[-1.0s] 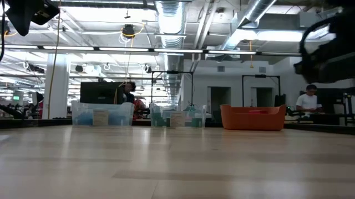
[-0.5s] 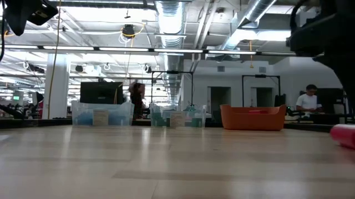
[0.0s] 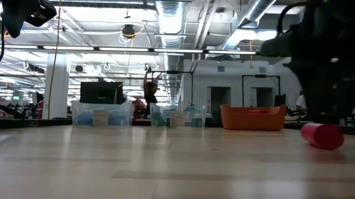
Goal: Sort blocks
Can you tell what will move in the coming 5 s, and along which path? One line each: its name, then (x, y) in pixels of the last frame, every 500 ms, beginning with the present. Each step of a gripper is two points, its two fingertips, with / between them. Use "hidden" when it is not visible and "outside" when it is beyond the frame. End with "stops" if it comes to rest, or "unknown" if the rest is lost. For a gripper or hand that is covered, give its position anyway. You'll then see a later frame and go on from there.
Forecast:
red cylinder block: (322, 136) (325, 136) (328, 135) (319, 126) (292, 103) (272, 101) (254, 104) (243, 109) (244, 116) stops
robot's left gripper: (14, 35)/outside (12, 35)/outside (11, 34)/outside (28, 36)/outside (29, 36)/outside (62, 44)/(38, 45) (70, 52)/(52, 54) (78, 39)/(64, 39) (82, 33)/(74, 28) (104, 16)/(100, 8) (98, 15)/(96, 8)
robot's right gripper: (317, 117)/(346, 116) (301, 133)/(329, 134) (320, 137)/(342, 136) (318, 138)/(331, 136) (294, 114)/(303, 114) (255, 76)/(262, 77) (235, 92)/(241, 92) (237, 104)/(245, 103) (230, 58)/(239, 61) (239, 45)/(245, 52) (258, 42)/(263, 50)

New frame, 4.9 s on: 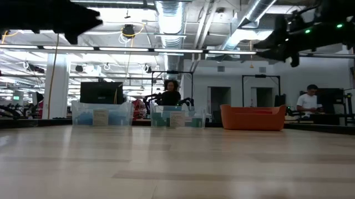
robot's left gripper: (103, 23)/(101, 16) (93, 13)/(92, 8) (90, 13)/(89, 9) (89, 14)/(87, 11) (92, 25)/(90, 26) (89, 58)/(86, 61) (83, 74)/(79, 78) stops
robot's right gripper: (252, 47)/(257, 54) (277, 25)/(280, 35) (274, 35)/(276, 44) (271, 49)/(273, 57) (269, 70)/(271, 72) (269, 73)/(271, 72) stops

